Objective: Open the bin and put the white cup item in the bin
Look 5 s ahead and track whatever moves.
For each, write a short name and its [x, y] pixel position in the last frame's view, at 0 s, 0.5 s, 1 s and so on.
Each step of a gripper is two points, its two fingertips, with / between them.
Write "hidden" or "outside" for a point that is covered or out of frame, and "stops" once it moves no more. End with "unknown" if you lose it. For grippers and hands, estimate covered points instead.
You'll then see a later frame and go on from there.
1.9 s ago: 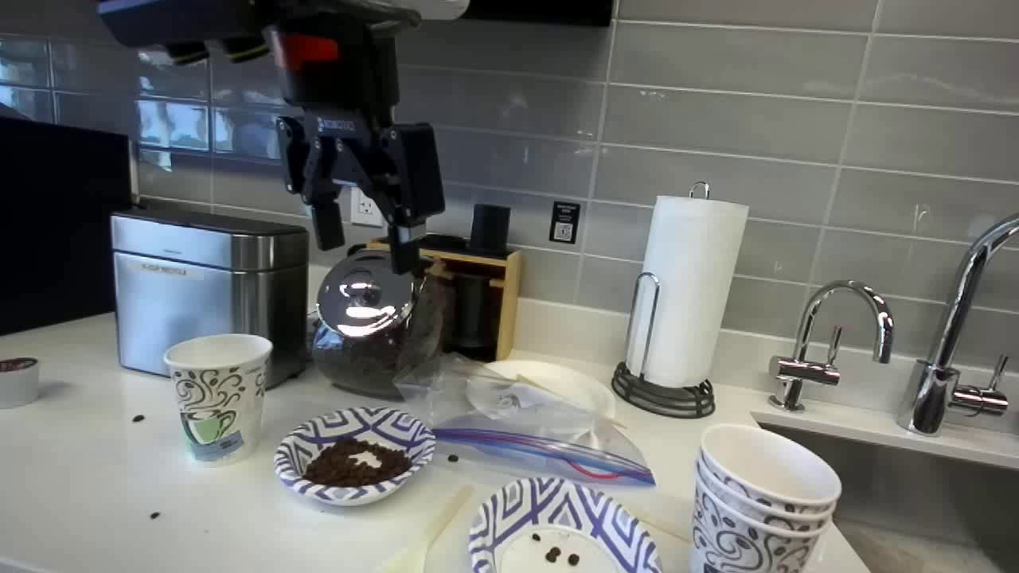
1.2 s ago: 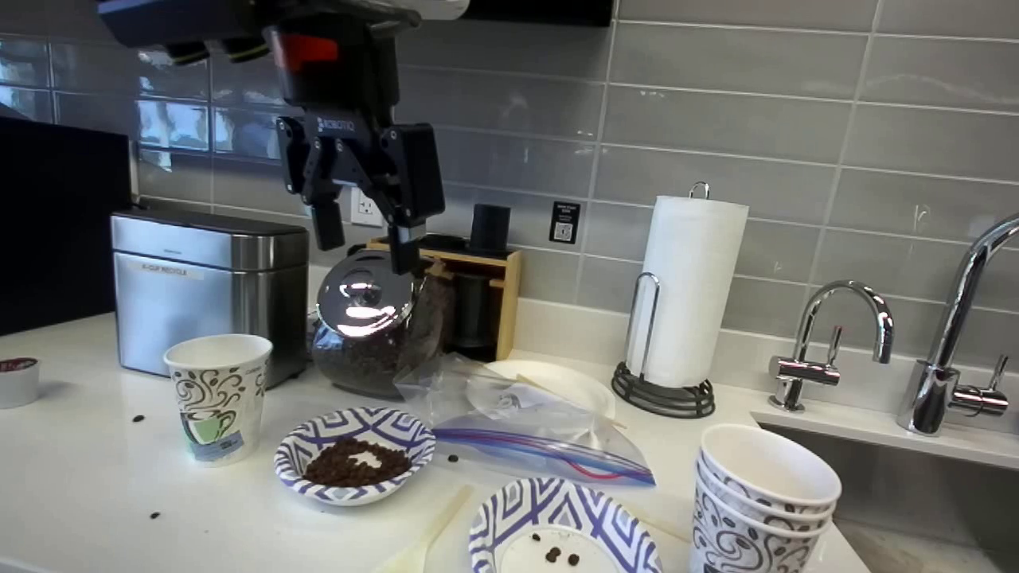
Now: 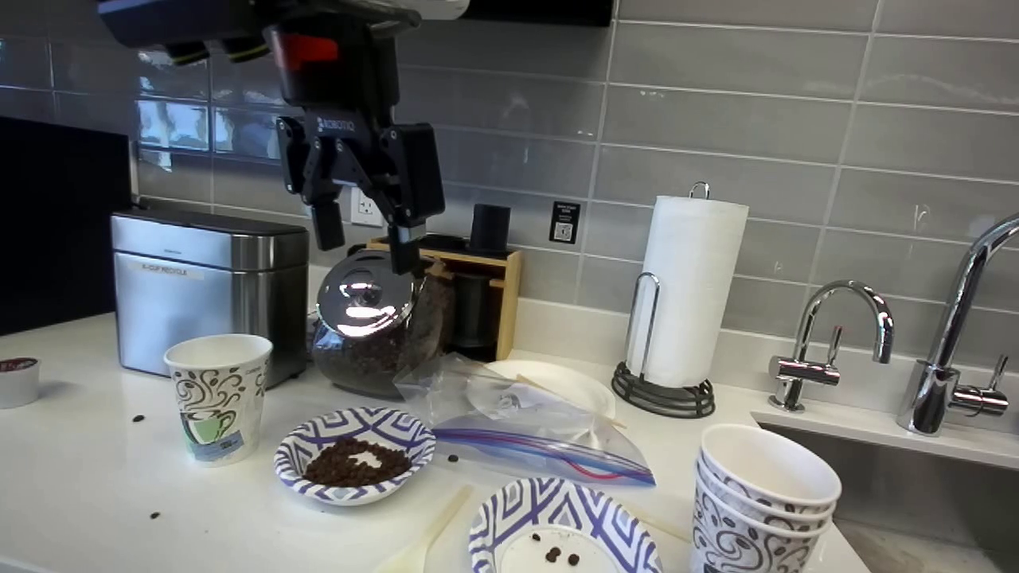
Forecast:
gripper: [407, 272]/[336, 252] [407, 272]/[336, 252] [380, 273]/[313, 250] [243, 234]/[204, 209] [181, 219]/[167, 185] [174, 232]/[163, 193] [171, 236]/[164, 196] [164, 234]/[169, 193] [171, 237]/[175, 194] [177, 235]/[183, 190] [173, 230]/[185, 185]

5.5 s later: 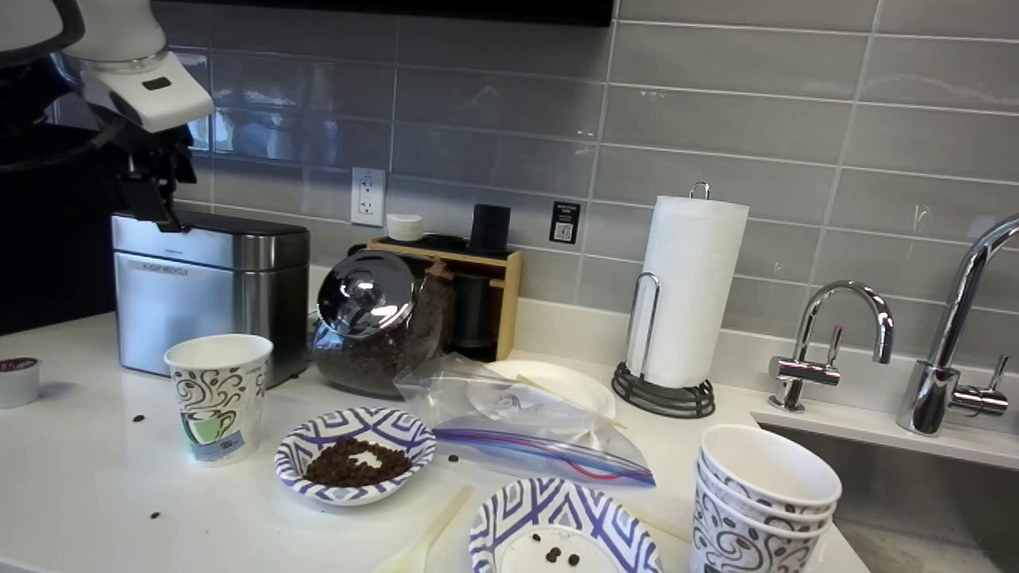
hinged grey bin lid: [210, 221] [213, 216] [215, 212] [220, 202] [221, 201] [228, 191] [240, 186] [249, 186] [254, 186] stops
gripper: [174, 230]/[187, 185] [179, 228]/[191, 182] [193, 213]/[201, 167] [207, 198]/[206, 153] [220, 209]/[208, 168] [238, 198]/[216, 160] [255, 187]/[222, 155] [267, 184]/[231, 155] [273, 178]/[236, 150] stops

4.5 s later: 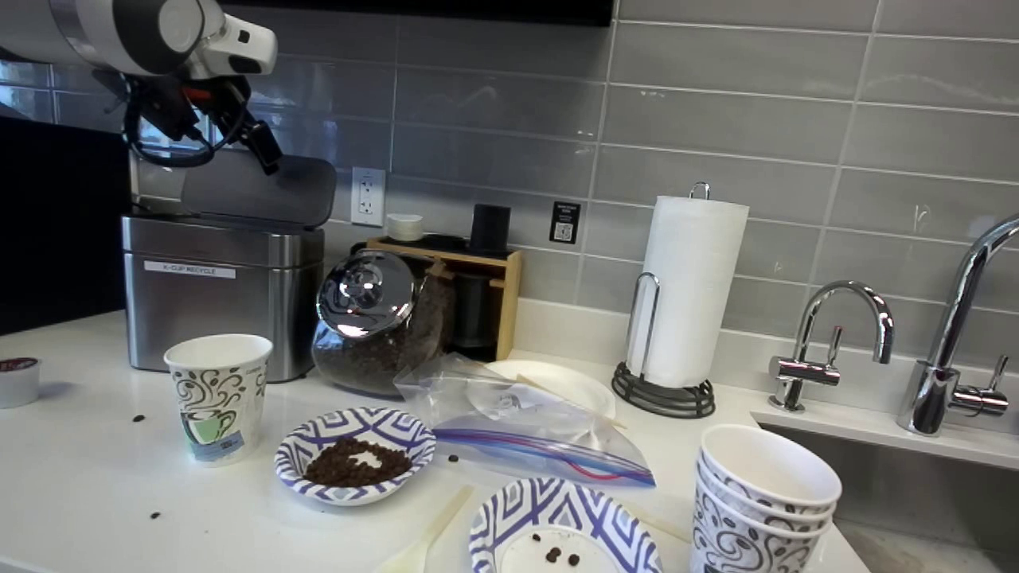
gripper: [273, 171]/[236, 143] [274, 170]/[237, 142] [234, 159]/[194, 133] [181, 149]/[133, 128] [125, 187]/[68, 163] [77, 251]/[17, 226] [56, 287]/outside [56, 295]/outside [55, 315]/outside [51, 323]/outside [53, 323]/outside

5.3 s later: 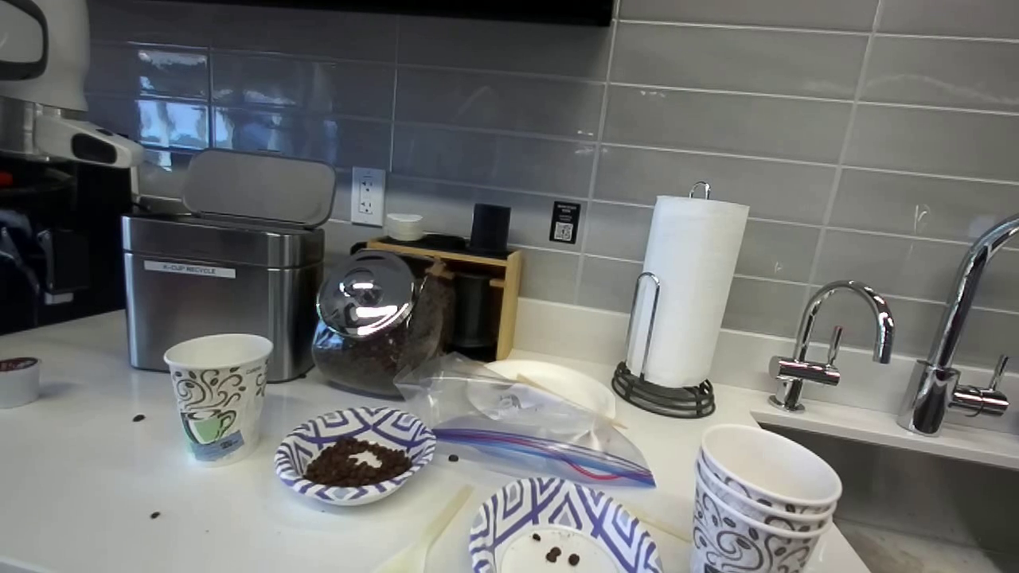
gripper: [53, 323]/outside [42, 334]/outside [22, 352]/outside [36, 356]/outside [49, 355]/outside [44, 357]/outside [40, 362]/outside [46, 368]/outside [35, 377]/outside [23, 381]/outside [27, 371]/outside

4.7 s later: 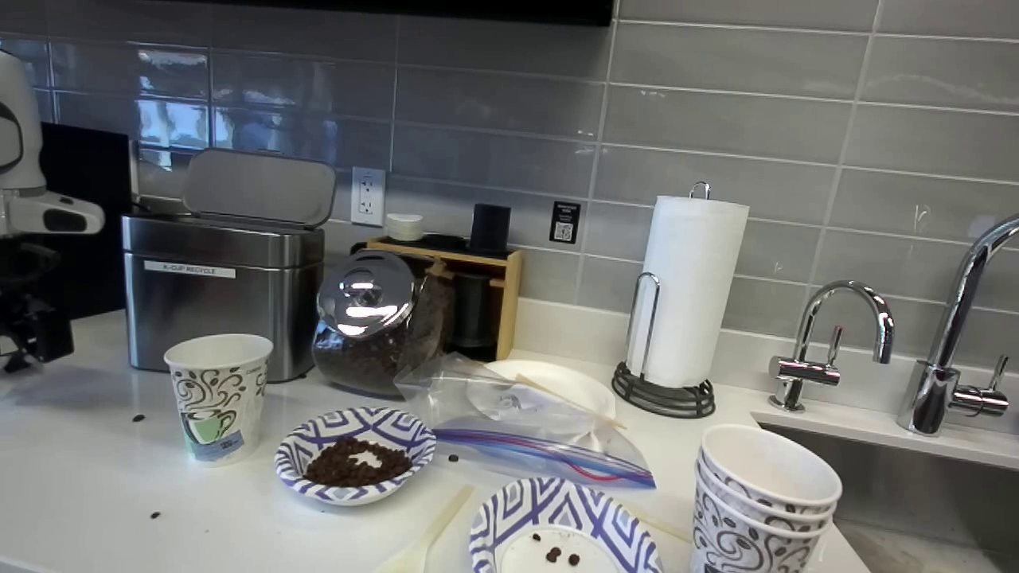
small white coffee pod cup: [8, 374] [12, 352] [16, 298] [32, 220] [101, 165] [155, 156] [175, 164] [189, 171] hidden hidden hidden
gripper: [23, 380]/outside [28, 355]/outside [22, 305]/outside [40, 228]/[13, 216] [121, 171]/[96, 159] [172, 166]/[147, 155] [196, 177]/[170, 167] [201, 182]/[175, 172] [216, 183]/[164, 163] [220, 181]/[159, 159] [168, 184]/[102, 158]

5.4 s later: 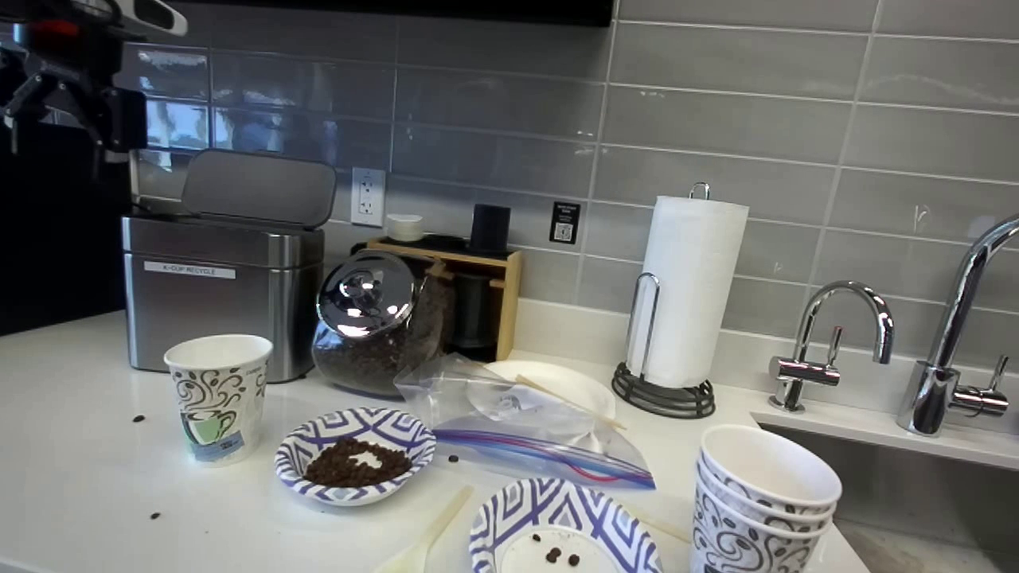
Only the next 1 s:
gripper: [108, 182]/[33, 158] [92, 166]/[10, 159] [81, 140]/[3, 141]

